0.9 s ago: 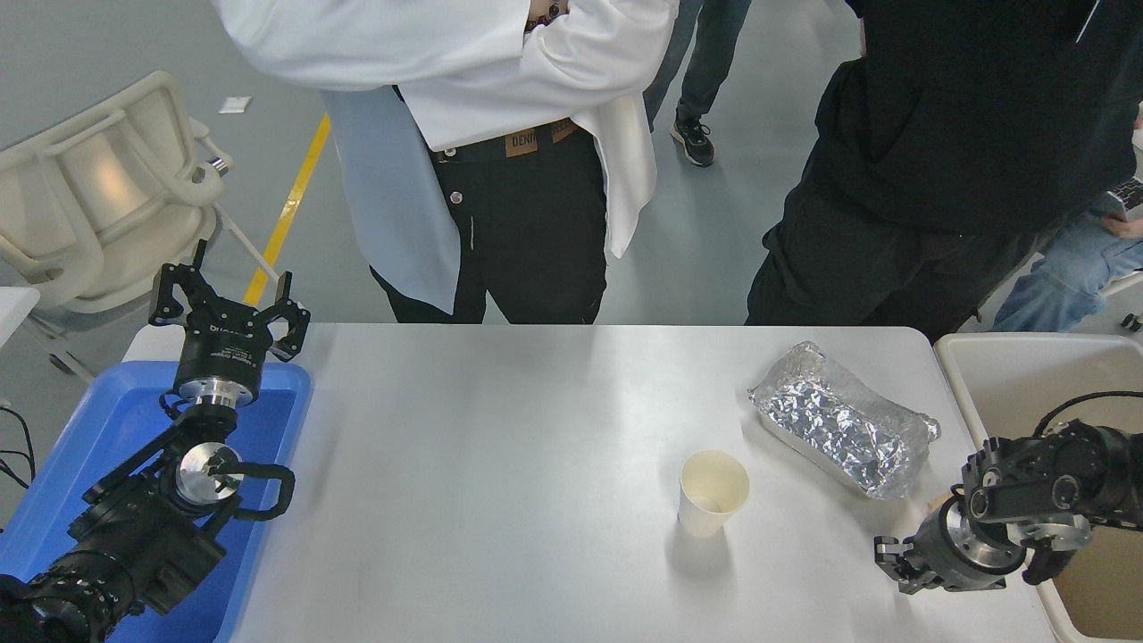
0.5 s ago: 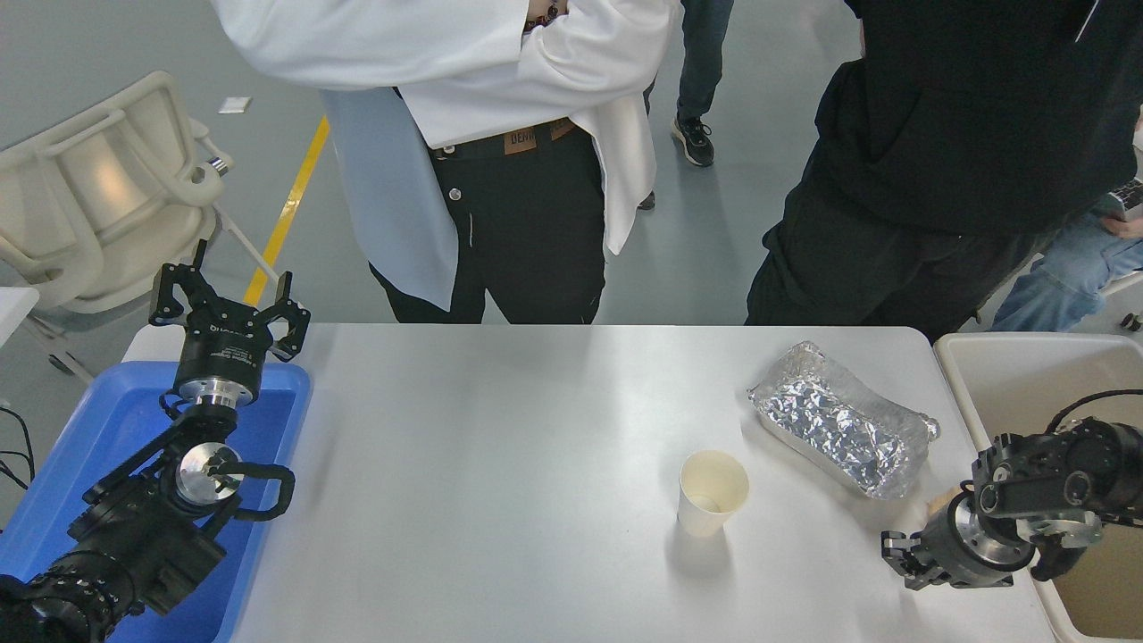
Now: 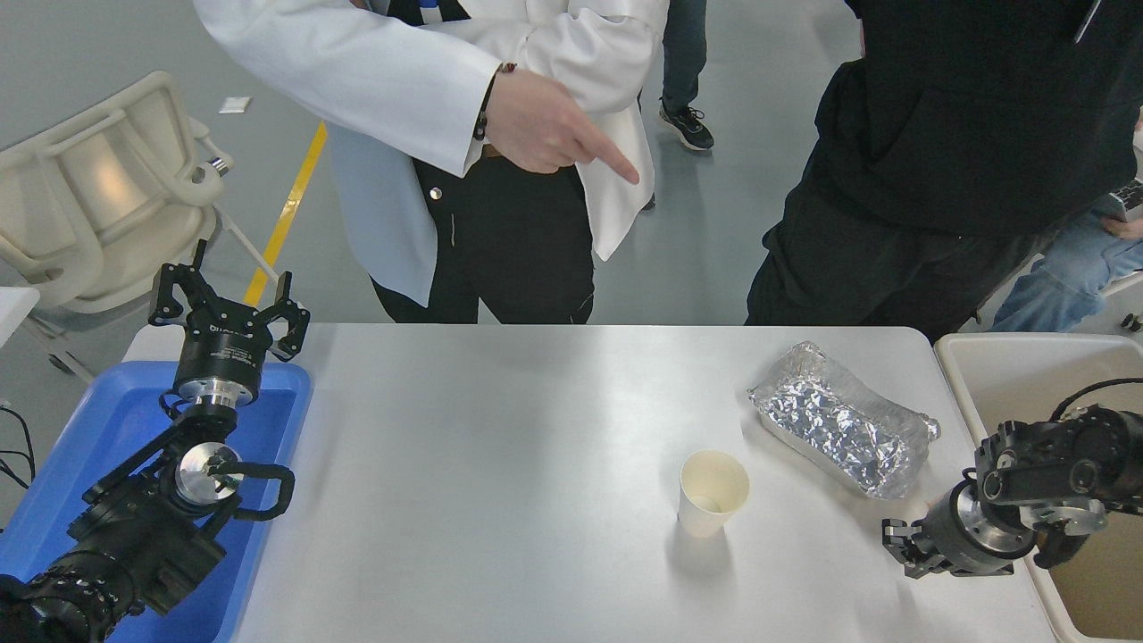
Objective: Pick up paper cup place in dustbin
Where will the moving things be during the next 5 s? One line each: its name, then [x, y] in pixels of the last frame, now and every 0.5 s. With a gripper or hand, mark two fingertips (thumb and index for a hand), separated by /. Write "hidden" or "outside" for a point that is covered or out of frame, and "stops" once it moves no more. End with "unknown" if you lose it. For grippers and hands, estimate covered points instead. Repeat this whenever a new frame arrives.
white paper cup: [711, 493] [711, 493] [711, 493] [711, 493] [711, 493] [711, 493] [711, 493] [711, 493] [711, 493] [719, 493] [754, 435]
human hand: [595, 130]/[638, 180] [567, 170]/[596, 228] [543, 188]/[565, 250] [534, 145]/[550, 182] outside outside outside outside [403, 7]/[414, 22] [470, 85]/[491, 151] [471, 70]/[493, 140]
robot's right gripper: [916, 570]/[916, 570] [908, 570]/[926, 575] [885, 529]/[968, 558] [903, 489]/[997, 514] [924, 375]/[1030, 405] [877, 375]/[981, 394] [762, 420]/[846, 426] [711, 477]/[779, 483] [748, 495]/[748, 495] [752, 495]/[752, 495] [798, 443]/[798, 443]

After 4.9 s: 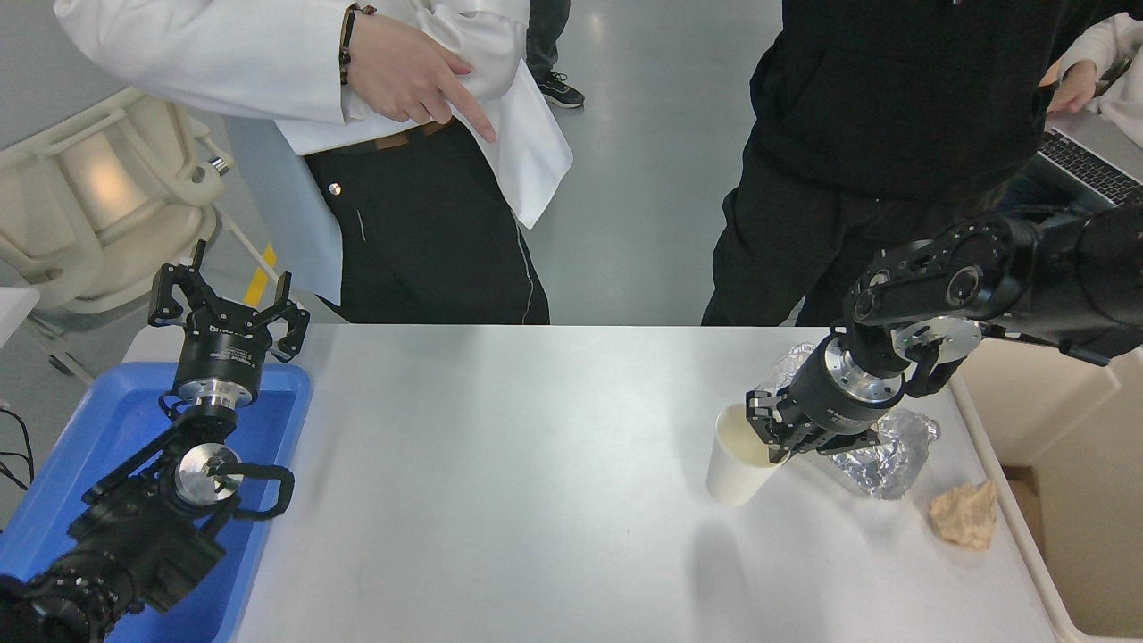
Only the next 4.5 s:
white paper cup: [745, 454] [784, 376] [887, 337] [1055, 388] [1138, 466] [1138, 494] [1127, 498] hidden hidden hidden
human hand: [471, 70]/[495, 139] [469, 71]/[489, 143] [467, 74]/[493, 137] [434, 126]/[452, 177] [404, 152]/[439, 202] [434, 5]/[460, 15] [434, 114]/[450, 145] [500, 64]/[550, 109] outside outside
robot's right gripper: [781, 460]/[781, 460] [844, 357]/[844, 357] [921, 322]/[921, 322] outside outside outside outside outside [1131, 472]/outside [1119, 409]/outside

